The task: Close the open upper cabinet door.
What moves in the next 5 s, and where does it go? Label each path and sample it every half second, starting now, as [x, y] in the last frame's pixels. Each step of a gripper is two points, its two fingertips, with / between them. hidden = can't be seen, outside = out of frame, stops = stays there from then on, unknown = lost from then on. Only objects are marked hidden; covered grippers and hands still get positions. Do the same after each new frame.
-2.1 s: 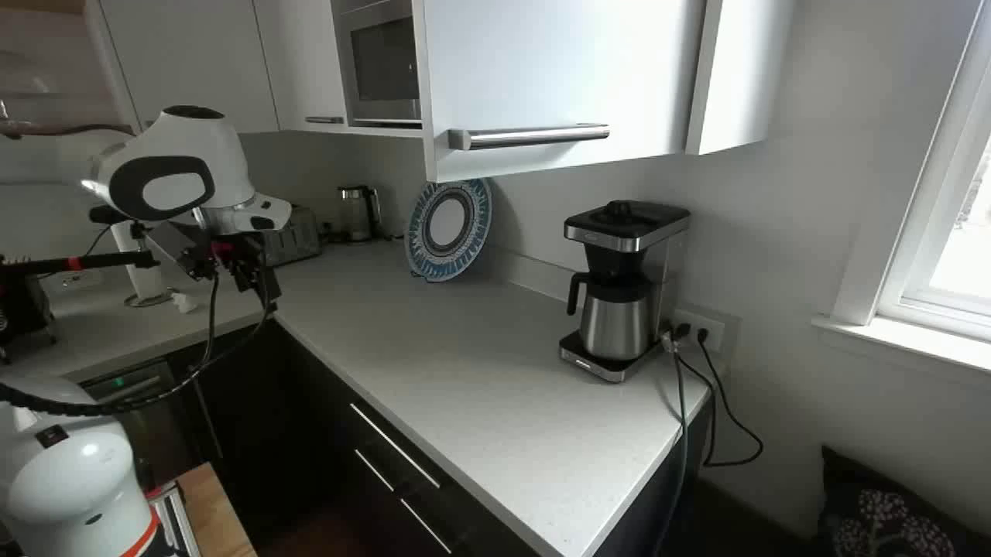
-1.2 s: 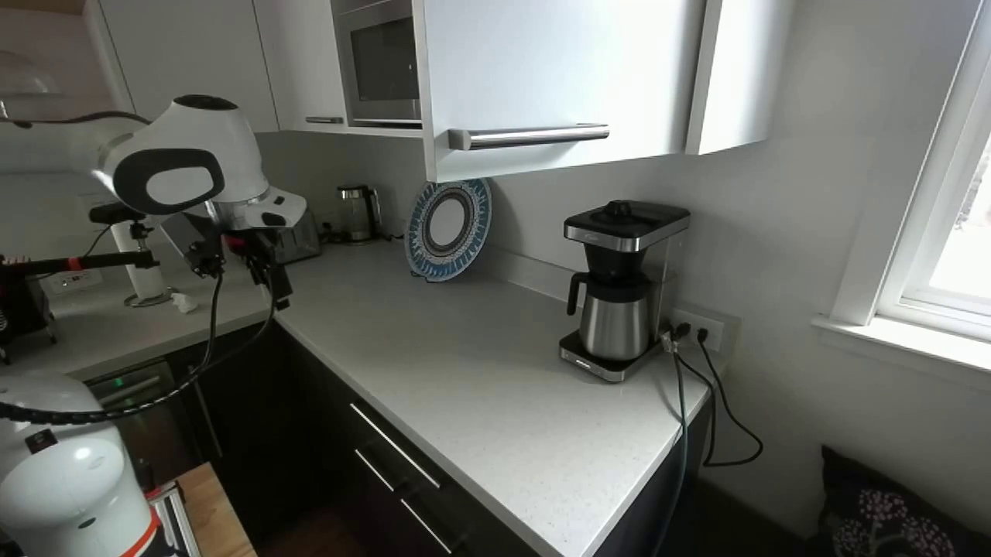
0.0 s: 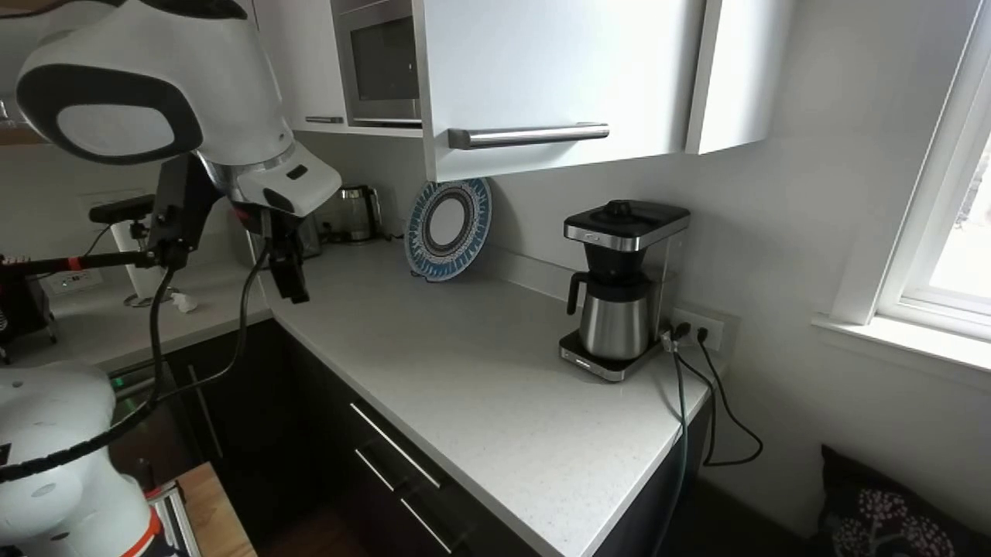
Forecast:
gripper: [304, 302]/[300, 258] [307, 323]/[297, 279] [313, 324]/[301, 280] [310, 338]/[298, 289] [320, 354]/[309, 293] [335, 335]/[326, 265] [346, 320]/[339, 237] [356, 313]/[352, 224] [371, 298]/[369, 204] [424, 257]/[416, 159] [472, 214]/[460, 120]

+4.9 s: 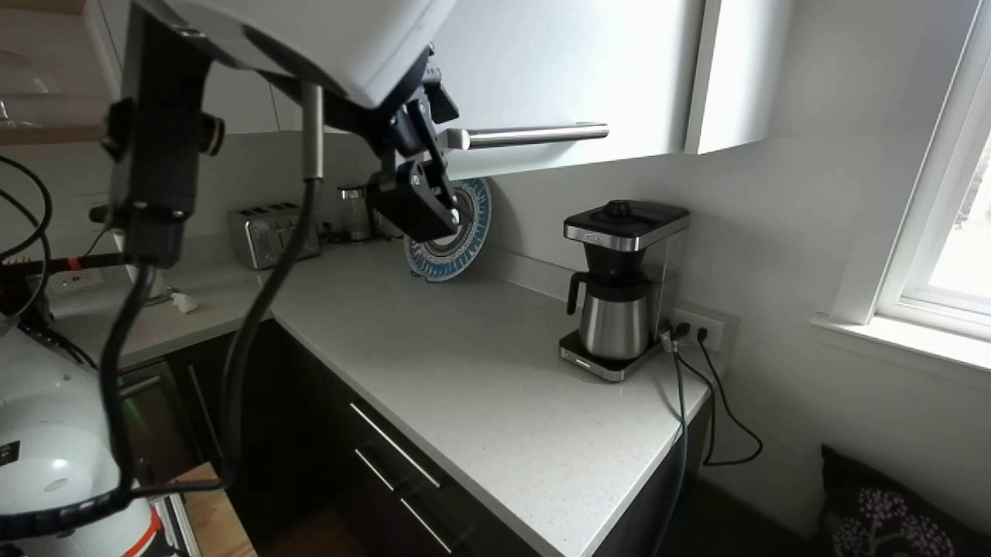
gripper: [462, 225]/[450, 130] [490, 190]/[478, 97] [508, 180]/[502, 119] [511, 161]/[510, 141] [492, 159]/[491, 140] [468, 156]/[468, 139] [462, 149]/[462, 134] [463, 149]/[463, 134] [460, 148]/[460, 134] [469, 142]/[469, 130] [485, 137]/[485, 126]

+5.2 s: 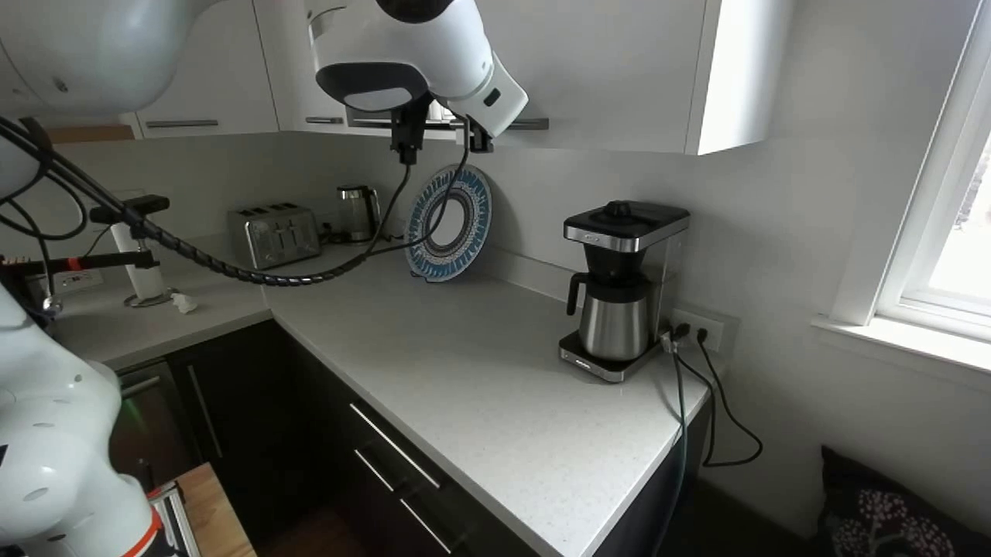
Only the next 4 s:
gripper: [489, 136]/[489, 125] [496, 135]/[496, 124] [502, 135]/[501, 124] [505, 134]/[504, 122] [493, 126]/[490, 87] [478, 110]/[470, 59] [444, 126]/[427, 82] [421, 106]/[388, 80] [395, 94]/[357, 80]

